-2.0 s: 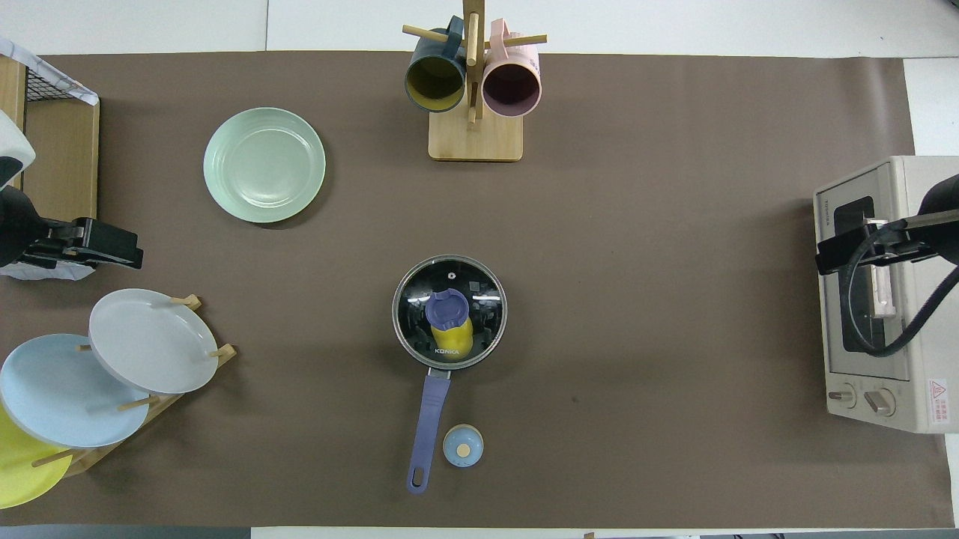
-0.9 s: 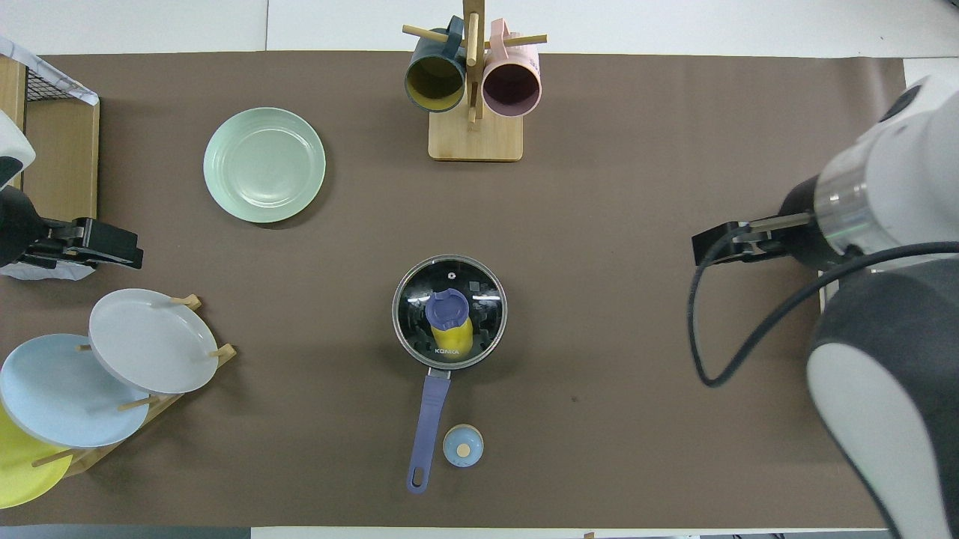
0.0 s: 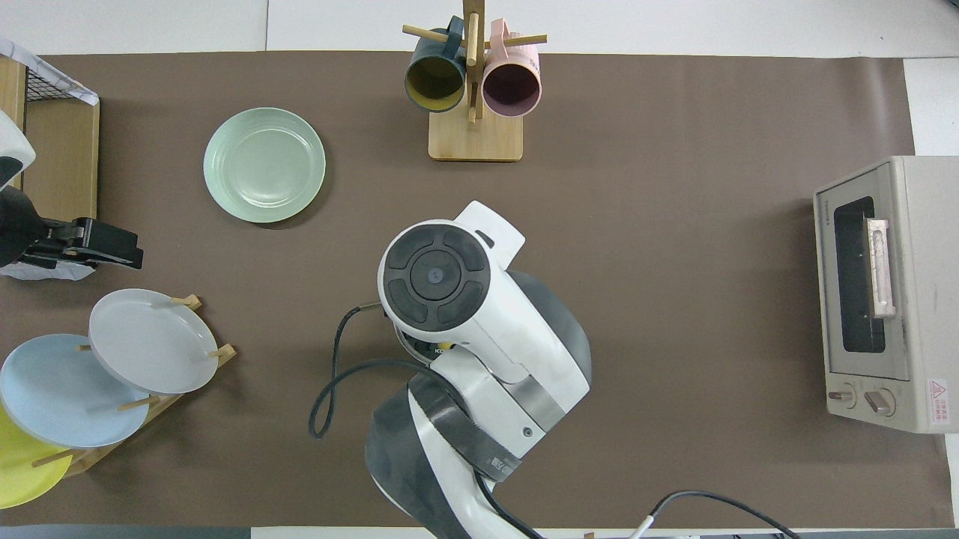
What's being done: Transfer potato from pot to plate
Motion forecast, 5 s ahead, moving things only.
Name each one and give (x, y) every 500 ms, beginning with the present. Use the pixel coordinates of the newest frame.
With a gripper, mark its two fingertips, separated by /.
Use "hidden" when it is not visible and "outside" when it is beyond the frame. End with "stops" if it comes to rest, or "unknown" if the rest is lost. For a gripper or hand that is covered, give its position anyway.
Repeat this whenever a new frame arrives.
glass lid with blue knob: (450, 311) (450, 311) (450, 311) (450, 311) hidden (593, 237) (688, 234) (720, 256) (734, 272) stops
robot's left gripper: (133, 257)/(51, 258) (133, 257)/(51, 258) (133, 257)/(51, 258) (133, 257)/(51, 258) (133, 257)/(51, 258) (157, 257)/(75, 257) (324, 260)/(248, 268) (438, 295)/(375, 308) (462, 303)/(405, 317) (471, 315)/(417, 331) (478, 321)/(427, 338)
robot's right gripper: (483, 295)/(418, 305) (476, 304)/(417, 316) (480, 309)/(424, 321) (472, 311)/(432, 319) (500, 279)/(457, 287) (625, 219)/(582, 232) (740, 223)/(700, 237) (751, 253)/(716, 268) (768, 268)/(733, 282) (786, 252)/(733, 273) (845, 216)/(780, 241)

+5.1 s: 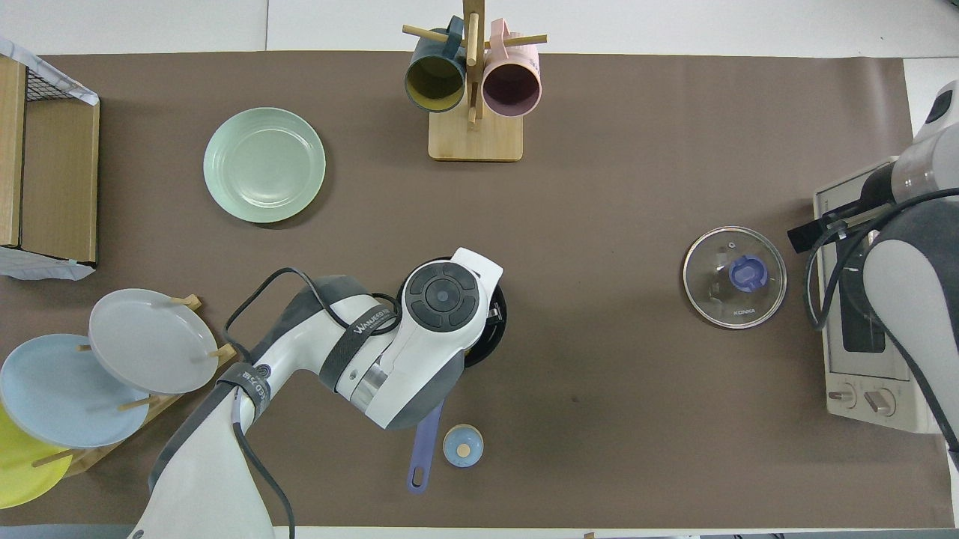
yellow potato: hidden hidden hidden hidden hidden (298, 207) (238, 151) (253, 151) (259, 159) stops
robot's left gripper: (479, 322)/(427, 338) (481, 325)/(430, 341) (473, 324)/(432, 337) (467, 320)/(433, 330) (451, 294)/(412, 307) (293, 188)/(248, 200) (256, 144)/(219, 150) (271, 151)/(237, 154) (274, 160)/(239, 161) (263, 148)/(209, 151) (184, 149)/(112, 158)
robot's right gripper: (867, 212)/(798, 239) (912, 226)/(830, 247) (919, 241)/(835, 260) (924, 243)/(840, 259) (933, 254)/(848, 270) (943, 249)/(858, 263) (938, 236)/(852, 245) stops

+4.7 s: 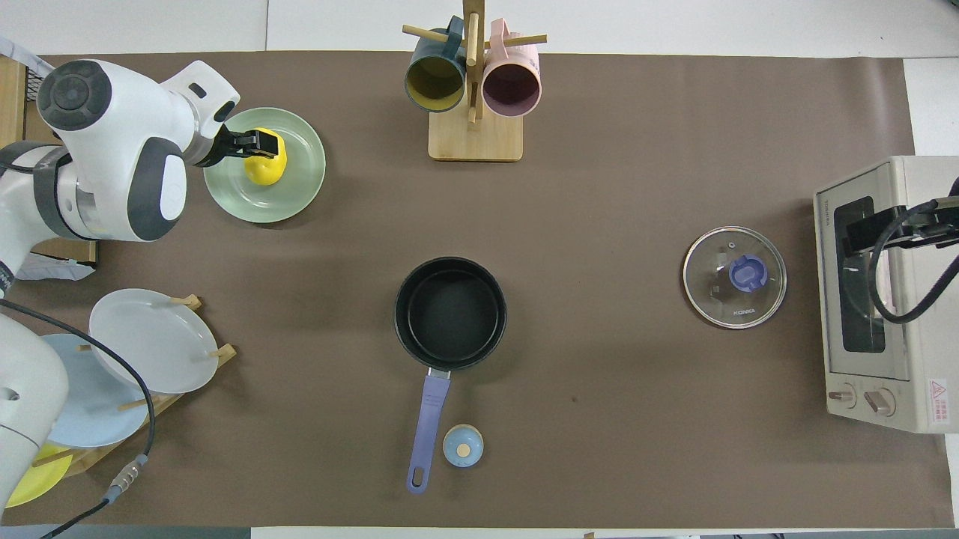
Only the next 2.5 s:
robot's left gripper: (235, 144)/(175, 148) (140, 180)/(57, 190) (139, 246)/(54, 252) (127, 241)/(39, 246) (136, 245)/(50, 250) (138, 244)/(54, 250)

